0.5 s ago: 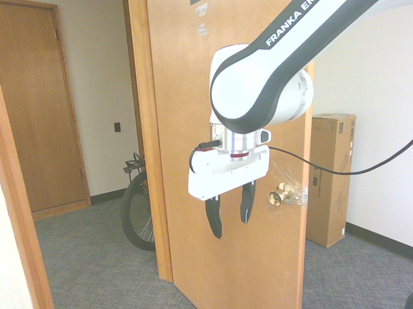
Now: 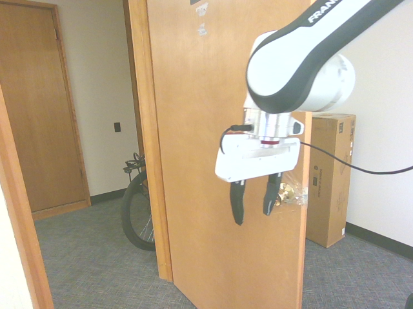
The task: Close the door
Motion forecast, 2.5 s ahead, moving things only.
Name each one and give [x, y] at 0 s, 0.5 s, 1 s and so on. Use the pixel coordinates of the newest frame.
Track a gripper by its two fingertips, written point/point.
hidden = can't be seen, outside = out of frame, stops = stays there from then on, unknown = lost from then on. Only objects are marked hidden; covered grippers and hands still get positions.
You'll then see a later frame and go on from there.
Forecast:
wooden door with brass knob: [231, 152] [231, 152] [231, 152] [231, 152] [231, 152] [210, 156]
white robot gripper with black fingers: [239, 225]/[267, 215] [292, 202]/[319, 198] [328, 187]/[356, 187] [355, 171]/[382, 175] [318, 165]/[339, 174] [248, 175]/[268, 186]

